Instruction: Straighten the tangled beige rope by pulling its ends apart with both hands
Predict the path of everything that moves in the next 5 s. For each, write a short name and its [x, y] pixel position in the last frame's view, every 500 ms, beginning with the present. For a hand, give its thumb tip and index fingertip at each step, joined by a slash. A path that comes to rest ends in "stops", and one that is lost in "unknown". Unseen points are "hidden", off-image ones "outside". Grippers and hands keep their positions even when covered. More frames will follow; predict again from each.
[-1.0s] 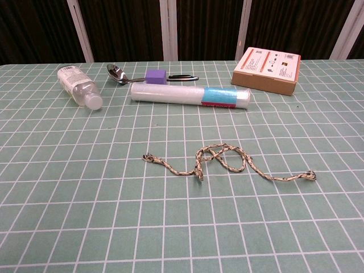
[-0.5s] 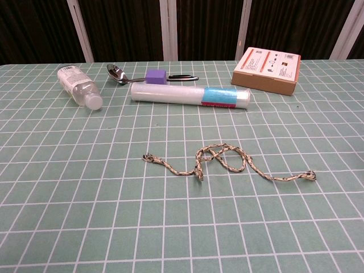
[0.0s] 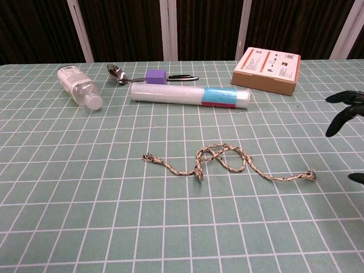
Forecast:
left hand: outside outside outside outside outside outside outside outside [67, 130]/[88, 98] [123, 144]/[135, 125] [142, 153]/[149, 139]
right hand: [349, 176]/[328, 135] [299, 193]/[289, 165] [286, 188]/[282, 168] [283, 185]/[283, 174] [284, 183]/[285, 177] [285, 182]/[287, 178] [287, 183]/[288, 179] [285, 178]/[286, 174] [288, 173]/[289, 169] [292, 168]/[293, 164] [293, 165]/[295, 161]

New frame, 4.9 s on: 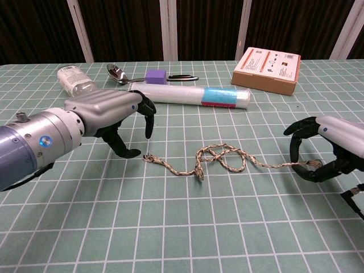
beige braided rope: [227, 160] [229, 160] [230, 160] [231, 160] [232, 158] [221, 153] [196, 149] [185, 153] [184, 142] [186, 161] [188, 167]
left hand: [140, 152]/[148, 137] [149, 159]/[155, 147] [156, 164]/[160, 156] [158, 163]/[160, 158] [150, 154]/[151, 150] [110, 127]/[111, 123] [39, 104]/[39, 99] [5, 111]/[5, 107] [0, 123]/[0, 118] [0, 140]/[0, 136] [0, 150]/[0, 145]
right hand: [293, 165]/[295, 162] [295, 164]/[297, 160] [300, 163]/[301, 159] [302, 162]/[303, 158] [309, 156]/[311, 152] [332, 145]/[333, 141] [360, 132]/[361, 128] outside outside outside outside

